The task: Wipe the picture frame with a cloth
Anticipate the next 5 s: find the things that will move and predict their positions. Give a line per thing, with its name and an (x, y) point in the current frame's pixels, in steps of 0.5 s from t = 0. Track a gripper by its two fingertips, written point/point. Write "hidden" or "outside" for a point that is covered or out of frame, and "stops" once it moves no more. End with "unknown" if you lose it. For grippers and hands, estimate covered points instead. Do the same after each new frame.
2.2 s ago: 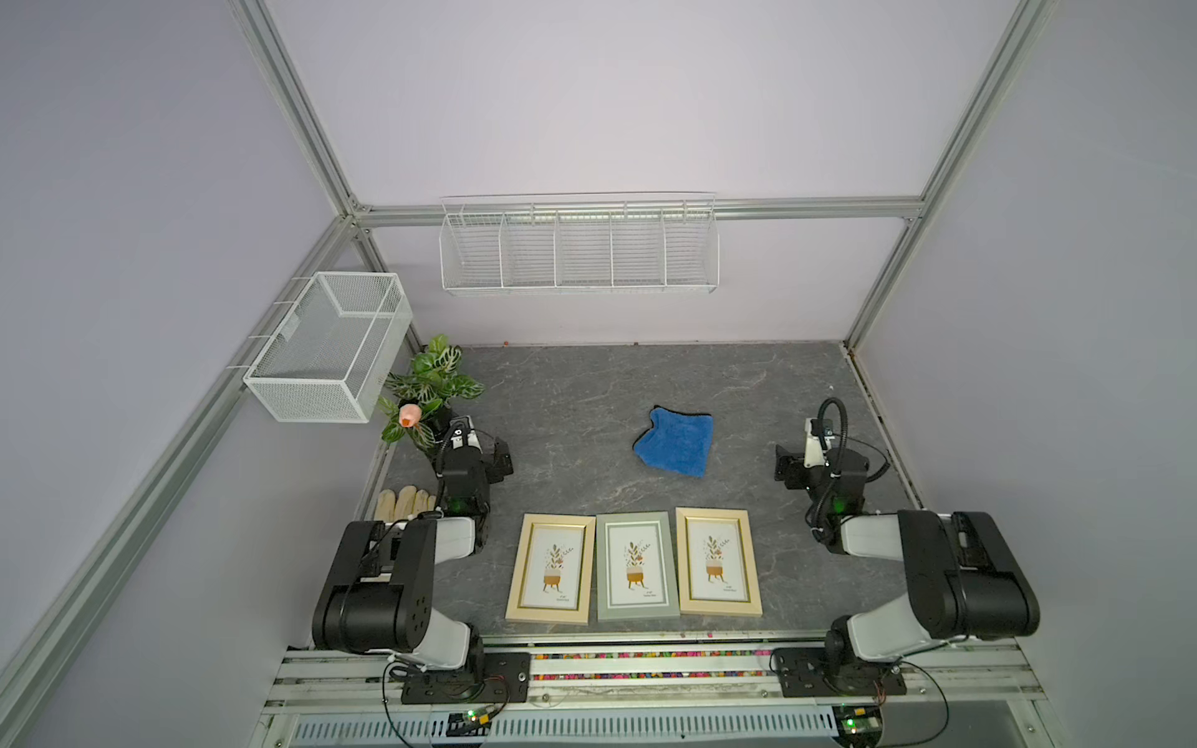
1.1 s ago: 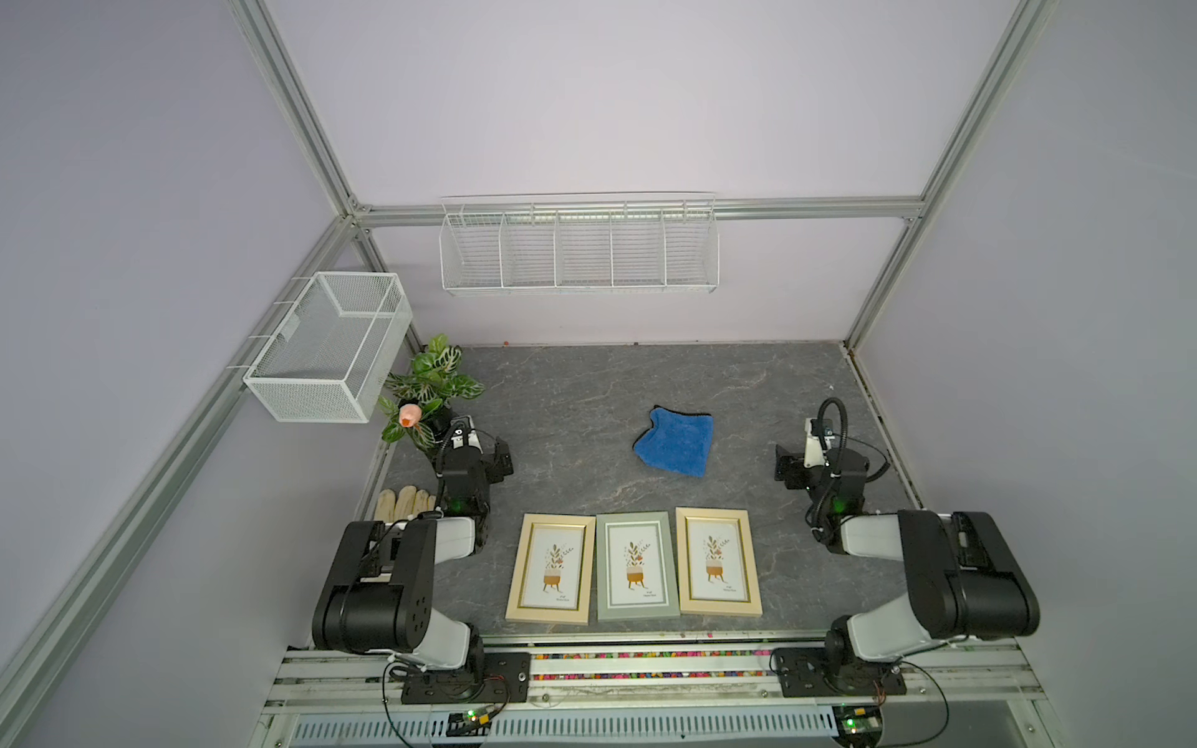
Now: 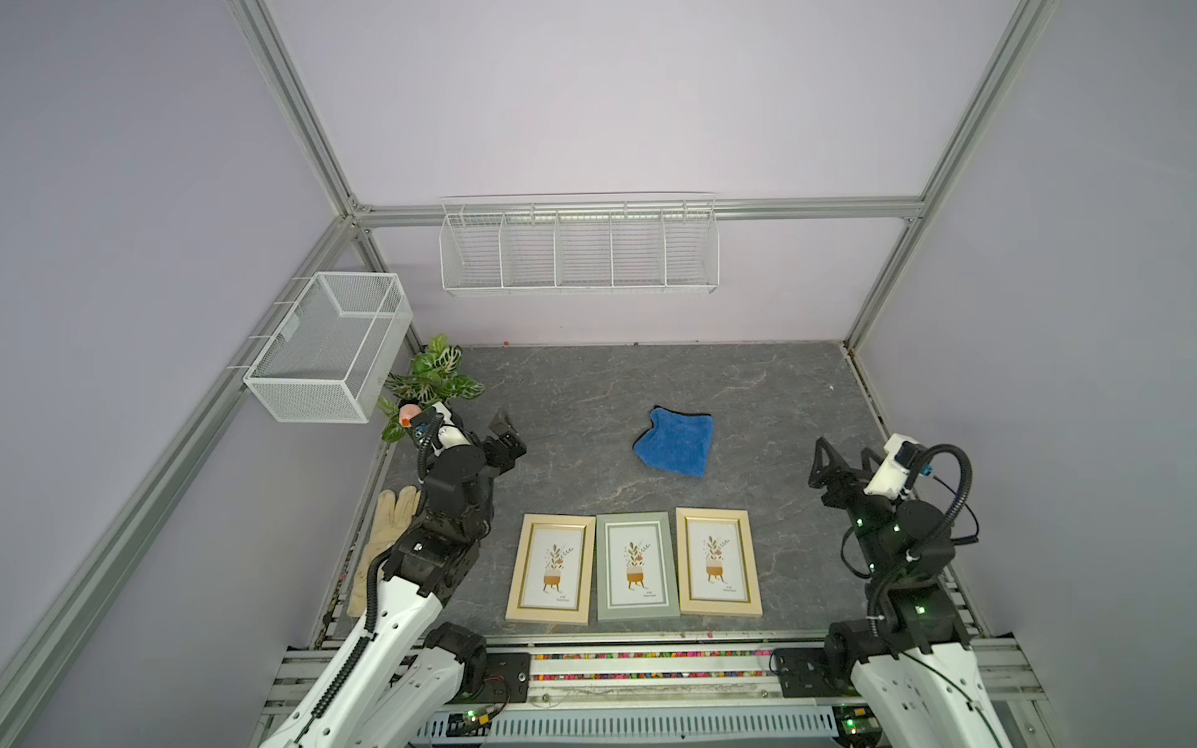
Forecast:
light wooden picture frame: (552, 567) (552, 567) (552, 567) (552, 567) (552, 567) (552, 567) (552, 567) (552, 567) (573, 537) (596, 503) (615, 473)
pale green picture frame: (636, 565) (636, 565) (636, 565) (636, 565) (636, 565) (636, 565) (636, 565) (636, 565) (656, 561) (675, 554) (690, 546)
light wooden picture frame: (718, 561) (718, 561) (718, 561) (718, 561) (718, 561) (718, 561) (718, 561) (718, 561) (736, 558) (754, 560) (769, 563)
robot's left gripper: (458, 436)/(503, 411) (478, 442)/(523, 417) (501, 470)/(547, 451) (502, 483)/(548, 465) (502, 485)/(548, 466) (501, 505)/(544, 487) (503, 553)/(536, 535) (516, 567)/(536, 554) (532, 549)/(544, 541) (573, 491)/(583, 485) (571, 478)/(589, 470)
robot's right gripper: (821, 438)/(861, 448) (802, 436)/(839, 456) (726, 441)/(765, 448) (665, 443)/(704, 440) (655, 454)/(689, 448) (672, 461)/(676, 460) (670, 473)/(675, 472) (668, 475)/(672, 473) (677, 476)/(681, 474) (700, 476)/(705, 475) (695, 481)/(700, 480)

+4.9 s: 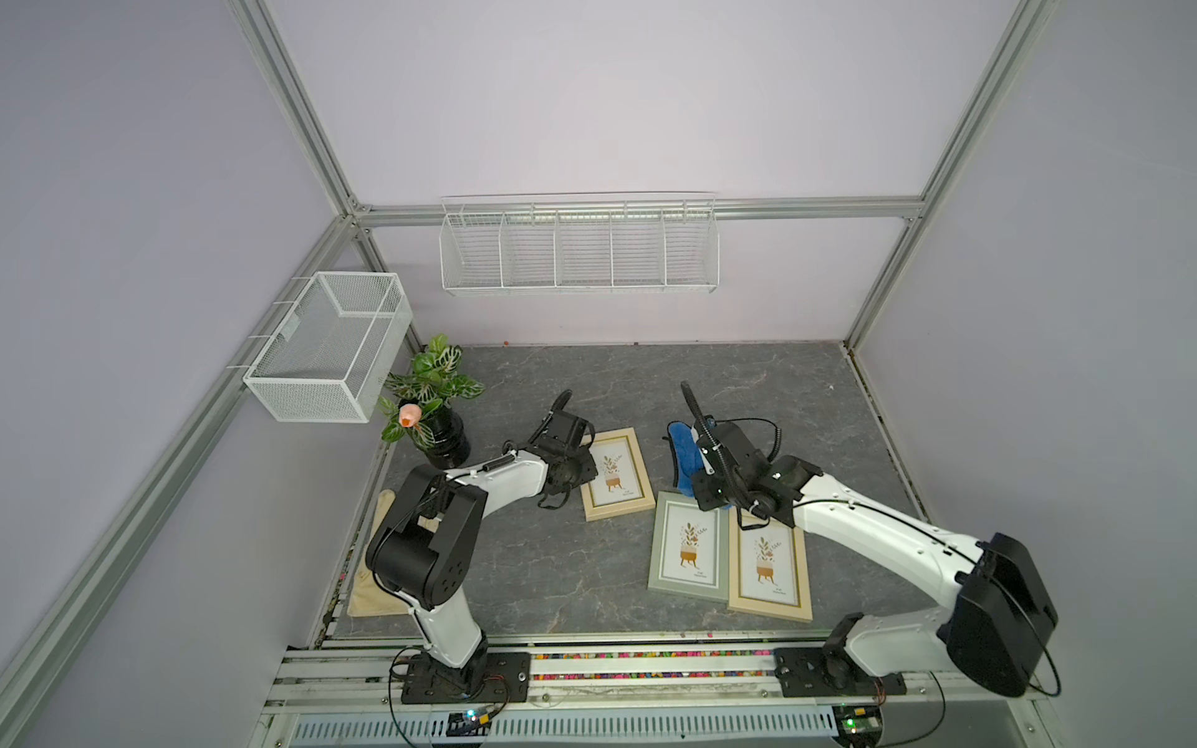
blue cloth: (690, 458) (671, 466) (655, 466) (643, 464) (631, 462) (619, 460) (623, 479) (630, 454) (612, 439) stops
robot's left gripper: (577, 475)/(590, 469) (578, 502)/(600, 493) (578, 510)/(590, 506) (575, 514)/(586, 511) (567, 511)/(578, 508) (561, 506)/(572, 502) (562, 505)/(573, 502) (571, 500)/(582, 498) stops
robot's right gripper: (699, 479)/(704, 478) (680, 482)/(685, 481) (662, 479)/(666, 477) (623, 491)/(627, 489) (620, 480)/(624, 478) (621, 468)/(625, 467) (626, 491)/(630, 489) (630, 462)/(634, 461) (611, 447)/(615, 445) stops

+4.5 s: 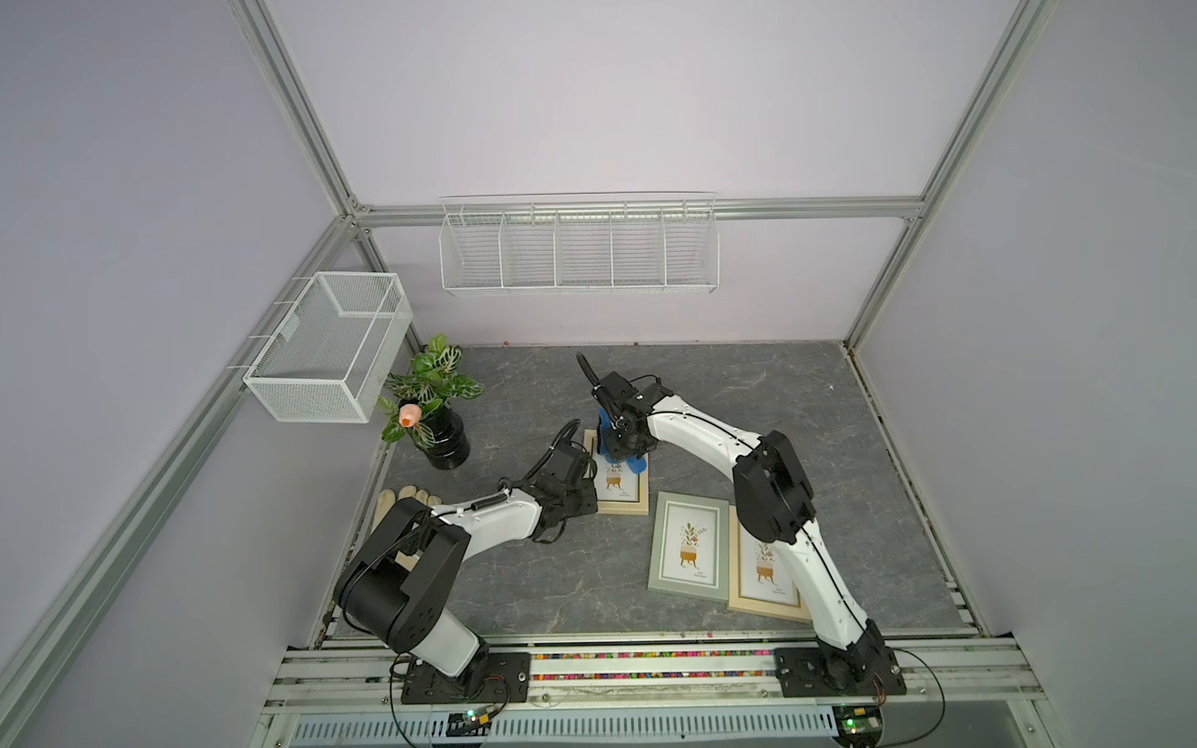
blue cloth: (619, 441) (617, 439) (615, 438) (613, 436) (621, 439) (610, 435) (618, 438) (630, 453) (635, 459) (628, 436) (628, 439)
robot's right gripper: (619, 447)/(623, 445) (617, 443)/(620, 442) (594, 438)/(598, 437) (613, 441)/(617, 440) (621, 443)/(625, 442) (603, 437)/(606, 436) (622, 443)/(626, 442) (632, 472)/(636, 471) (635, 458)/(639, 456) (627, 439)/(631, 438) (634, 462)/(638, 461)

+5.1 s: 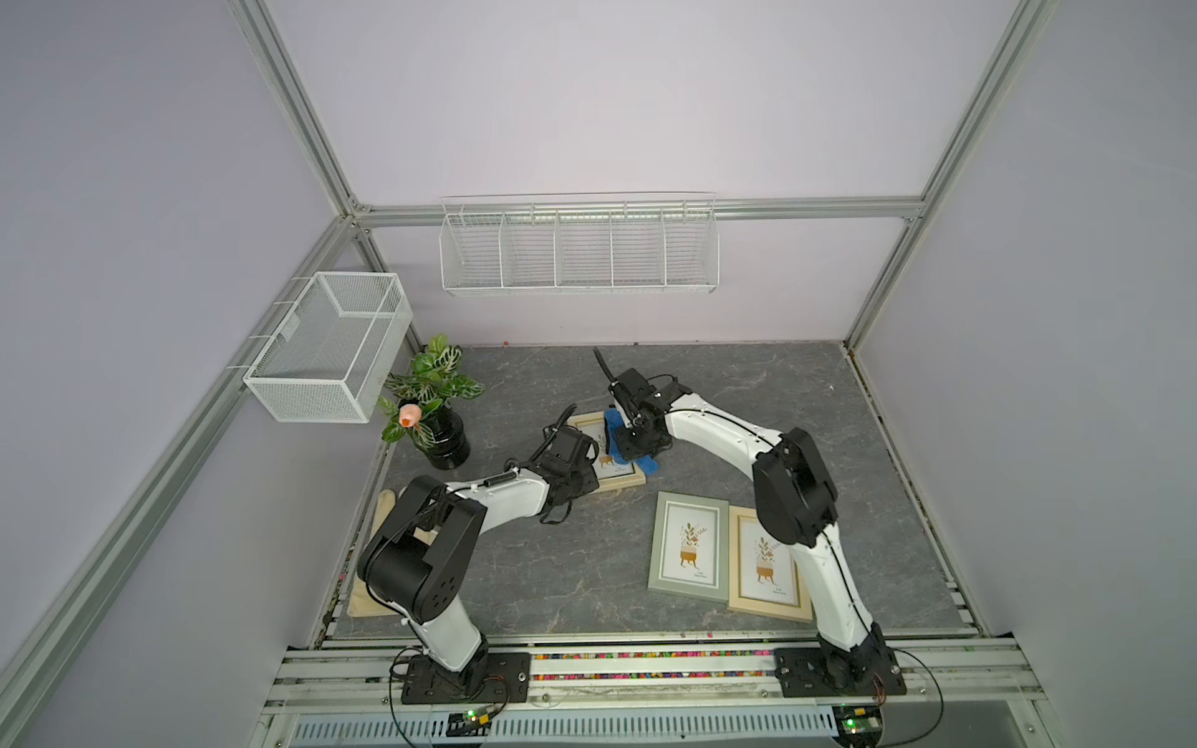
blue cloth: (628, 441) (627, 449) (625, 457) (614, 460) (610, 459) (620, 442) (617, 434) stops
robot's right gripper: (628, 448)/(632, 446) (634, 465)/(638, 464) (621, 469)/(626, 468) (609, 470)/(613, 469) (613, 466)/(617, 465) (625, 454)/(629, 454) (619, 441)/(622, 439) (608, 437)/(612, 436) (610, 456)/(614, 454) (601, 439)/(605, 437) (606, 450)/(610, 449)

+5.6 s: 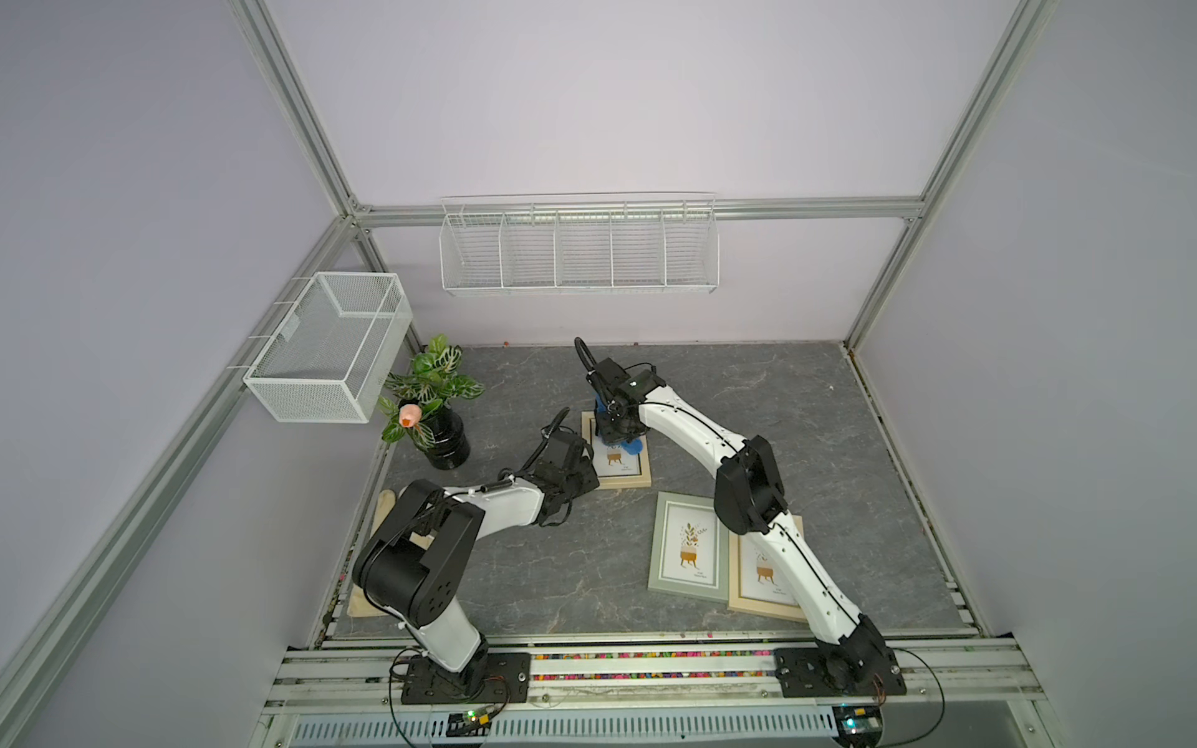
blue cloth: (615, 426) (609, 422) (621, 426) (624, 437) (624, 449) (617, 445) (611, 440) (613, 439) (613, 425) (615, 434) (625, 423)
robot's right gripper: (615, 430)/(619, 429) (609, 428)/(613, 427) (613, 429)/(617, 428) (629, 440)/(633, 439) (623, 464)/(627, 463) (616, 439)/(620, 438) (610, 457)/(614, 456) (608, 439)/(612, 439) (608, 433)/(612, 432) (614, 439)/(618, 437) (623, 426)/(627, 425)

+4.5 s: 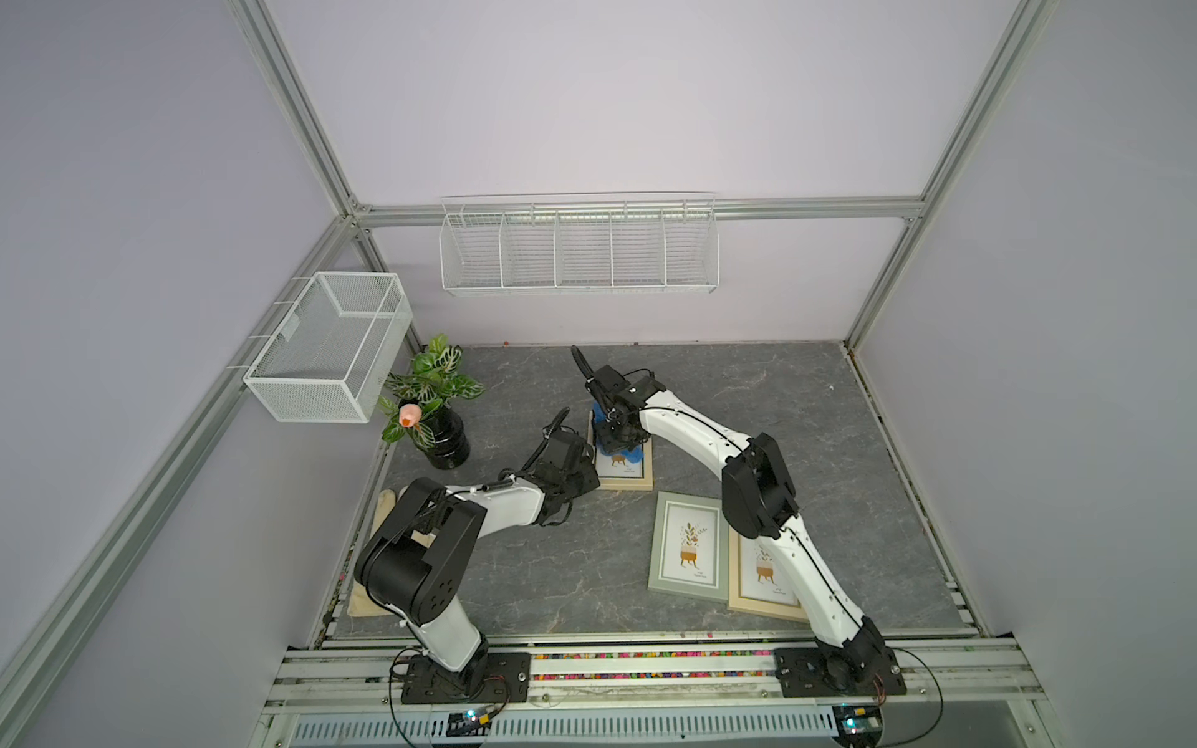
robot's right gripper: (614, 439)/(618, 437) (624, 426)/(627, 425) (614, 422)/(618, 421) (629, 432)/(633, 431) (621, 433)/(625, 432) (626, 436)/(630, 435) (610, 434)/(613, 433) (633, 439)/(637, 437) (633, 432)/(637, 431) (638, 461)/(641, 460) (626, 452)/(630, 450)

